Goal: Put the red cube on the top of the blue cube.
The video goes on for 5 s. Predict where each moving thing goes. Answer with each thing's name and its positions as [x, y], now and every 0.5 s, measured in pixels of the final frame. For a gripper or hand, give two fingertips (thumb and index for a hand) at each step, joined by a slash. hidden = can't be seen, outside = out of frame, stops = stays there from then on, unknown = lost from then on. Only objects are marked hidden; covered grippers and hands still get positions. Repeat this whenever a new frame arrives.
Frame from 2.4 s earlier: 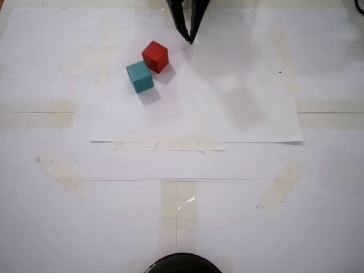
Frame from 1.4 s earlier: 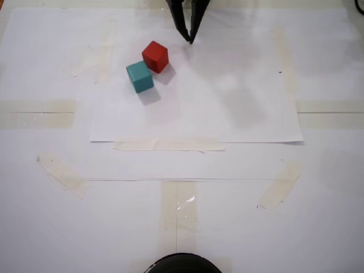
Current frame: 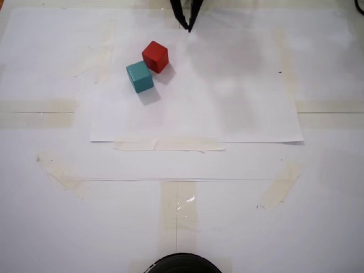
black robot gripper: [187, 29]/[189, 31] outside outside outside [184, 2]/[185, 5] [170, 16]/[171, 19] [157, 24]/[166, 28] [144, 32]/[162, 38] [130, 30]/[163, 43] [134, 36]/[172, 53] [135, 44]/[172, 60]

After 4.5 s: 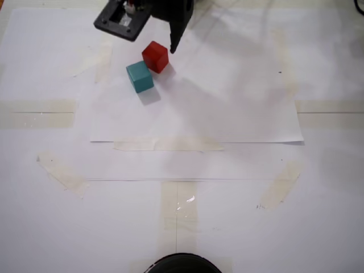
red cube: [155, 57] [155, 57] [155, 57] [155, 57] [155, 57] [153, 57] [158, 50] [160, 41] [147, 38] [141, 42] [144, 49]
black robot gripper: [134, 36]/[172, 53] [135, 44]/[172, 60] [136, 51]/[172, 67] [139, 55]/[169, 69] [141, 59]/[166, 70] [141, 59]/[163, 69] [147, 53]/[167, 62] [148, 46]/[169, 53] [135, 44]/[159, 51] [129, 47]/[153, 56] [132, 51]/[154, 63]

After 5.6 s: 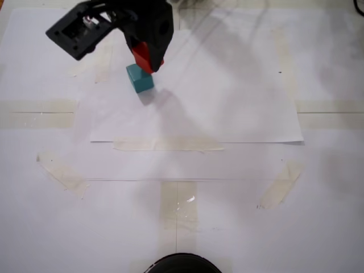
red cube: [147, 57] [145, 58] [142, 59] [139, 60] [136, 63] [133, 65] [132, 65] [131, 65] [134, 63] [136, 62] [138, 61]
black robot gripper: [135, 55]/[155, 72] [133, 54]/[151, 72] [131, 53]/[147, 73] [129, 53]/[144, 74] [127, 55]/[140, 77] [124, 58]/[137, 80] [124, 58]/[136, 81] [124, 58]/[136, 81] [126, 56]/[139, 79] [128, 55]/[141, 78] [129, 54]/[143, 76]

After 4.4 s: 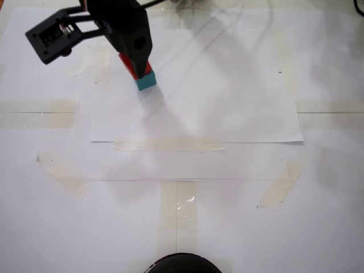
red cube: [135, 62] [138, 60] [137, 62] [137, 63] [137, 63] [137, 63] [137, 63] [137, 63] [137, 63] [137, 63] [163, 56]
black robot gripper: [127, 55]/[140, 78] [130, 54]/[143, 76] [126, 54]/[145, 79] [123, 51]/[149, 80] [125, 43]/[156, 69] [131, 30]/[164, 52] [139, 13]/[173, 26] outside outside [177, 22]/[180, 25] [187, 23]/[189, 26]

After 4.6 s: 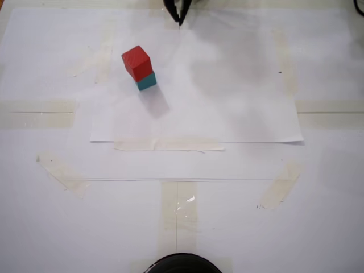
red cube: [137, 63] [170, 55] [203, 46] [210, 67] stops
blue cube: [143, 75] [143, 75] [143, 75] [158, 72] stops
black robot gripper: [177, 22]/[180, 25] [189, 23]/[192, 26] [200, 24]/[203, 27] [200, 24]/[203, 27] [205, 24]/[208, 27] outside outside outside outside [190, 48]/[225, 49] [187, 58]/[225, 61]
human hand: outside outside [220, 37]/[210, 53] [158, 55]/[144, 77] outside outside outside outside outside outside outside

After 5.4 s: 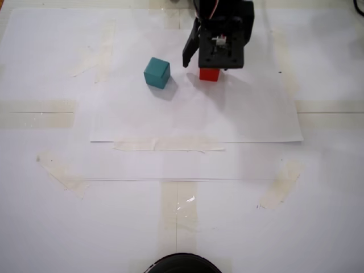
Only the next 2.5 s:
red cube: [210, 67] [210, 67] [210, 65] [209, 56] [207, 48] [206, 41]
black robot gripper: [185, 67]/[225, 70] [189, 70]/[224, 72] [192, 71]/[223, 72] [192, 62]/[221, 63] [193, 54]/[219, 55] [193, 47]/[218, 48]

